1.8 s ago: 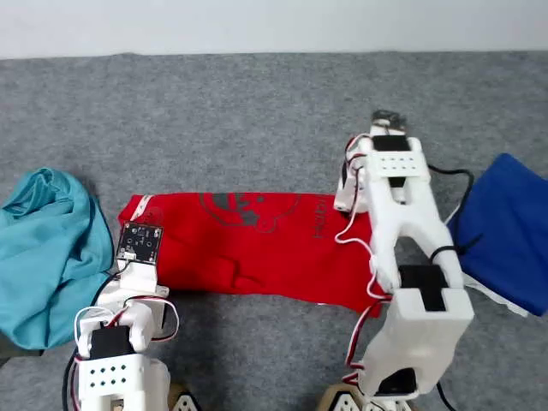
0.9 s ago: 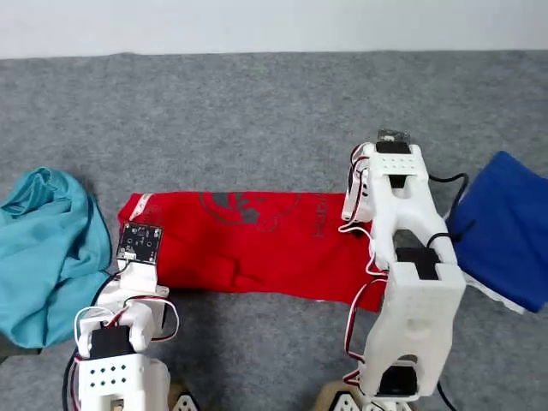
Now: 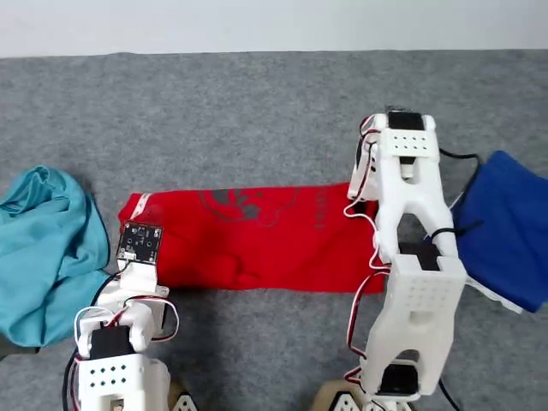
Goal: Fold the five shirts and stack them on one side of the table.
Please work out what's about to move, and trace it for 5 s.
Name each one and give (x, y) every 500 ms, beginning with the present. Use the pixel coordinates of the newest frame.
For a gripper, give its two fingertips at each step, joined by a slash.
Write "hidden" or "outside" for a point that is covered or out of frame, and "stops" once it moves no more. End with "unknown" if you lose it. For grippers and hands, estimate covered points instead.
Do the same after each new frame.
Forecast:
red shirt: (263, 237) (295, 225) (301, 225) (270, 227) (239, 229) (234, 230) (234, 231) (234, 231) (234, 231) (235, 231) (270, 218)
right gripper: (385, 196)/(387, 188) (421, 174)/(424, 167) (408, 157)/(410, 150) (315, 158)/(315, 152) (223, 160)/(220, 154) (201, 190)/(192, 172) (217, 171)/(207, 148) (251, 178)/(242, 151) (284, 185)/(277, 154) (284, 195)/(282, 185) (323, 180)/(323, 172)

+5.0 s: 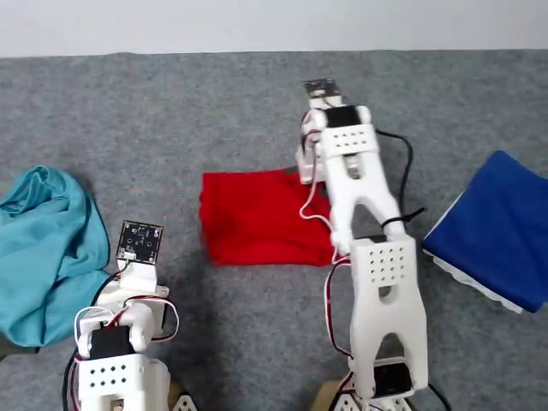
right gripper: (323, 180)/(323, 172) (319, 169)/(314, 151) (300, 184)/(293, 164) (287, 194)/(280, 175) (260, 213)/(252, 195) (230, 234)/(220, 216) (222, 229)/(210, 211) (237, 197)/(225, 179) (253, 184)/(242, 164) (251, 197)/(241, 178) (244, 199)/(234, 180)

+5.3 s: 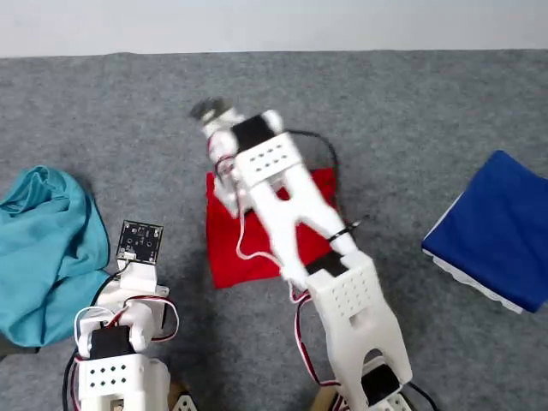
right gripper: (241, 199)/(230, 181) (218, 225)/(206, 207) (243, 223)/(233, 205) (252, 217)/(241, 198) (248, 207)/(237, 188) (257, 253)/(247, 234) (278, 244)/(270, 225) (293, 247)/(287, 228) (267, 207)/(258, 188) (236, 182)/(226, 165) (215, 190)/(205, 173)

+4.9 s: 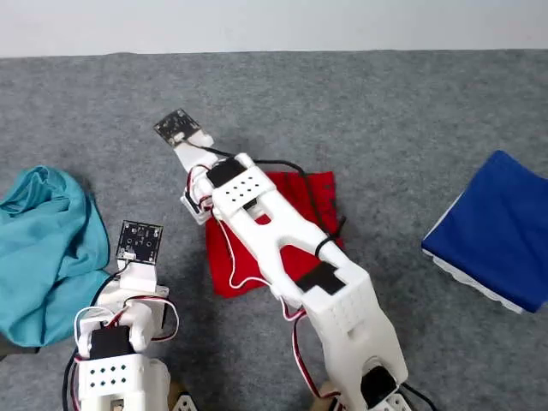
red shirt: (273, 230) (269, 223) (270, 223) (271, 222) (271, 222) (271, 223) (271, 224) (273, 221) (277, 214) (282, 207) (285, 202)
right gripper: (216, 196)/(205, 180) (211, 164)/(201, 148) (235, 170)/(226, 152) (259, 176)/(251, 156) (279, 187)/(272, 165) (287, 213)/(282, 193) (294, 240)/(291, 220) (303, 245)/(298, 228) (313, 217)/(301, 205) (324, 190)/(304, 182) (336, 160)/(320, 147)

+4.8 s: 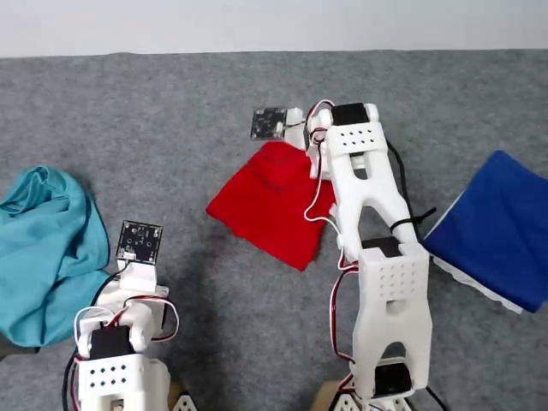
red shirt: (284, 203) (286, 201) (286, 200) (286, 200) (286, 200) (298, 195) (345, 190) (419, 191) (478, 194) (483, 207) (487, 215)
right gripper: (330, 173)/(306, 169) (345, 139)/(341, 115) (323, 175)/(334, 140) (302, 195)/(319, 154) (307, 184)/(310, 173) (321, 179)/(324, 170) (368, 157)/(370, 149) (447, 152)/(450, 145) (513, 153)/(517, 146) (524, 175)/(529, 168) (533, 191)/(539, 182)

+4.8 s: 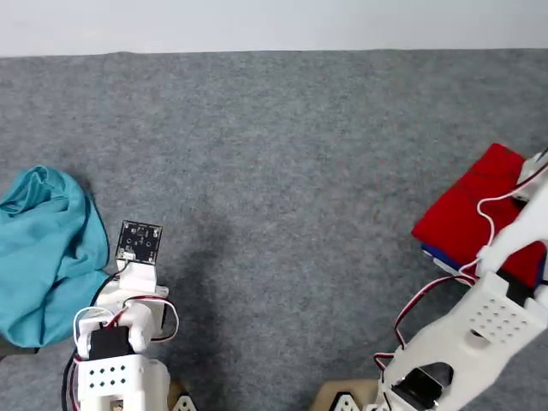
right gripper: (531, 188)/(536, 181) (537, 196)/(543, 184) (525, 201)/(533, 186) (498, 201)/(508, 183) (515, 198)/(525, 181) (524, 235)/(535, 218) (528, 219)/(539, 202) (537, 201)/(546, 185) (513, 209)/(521, 195) (481, 223)/(488, 211) (434, 239)/(436, 230)

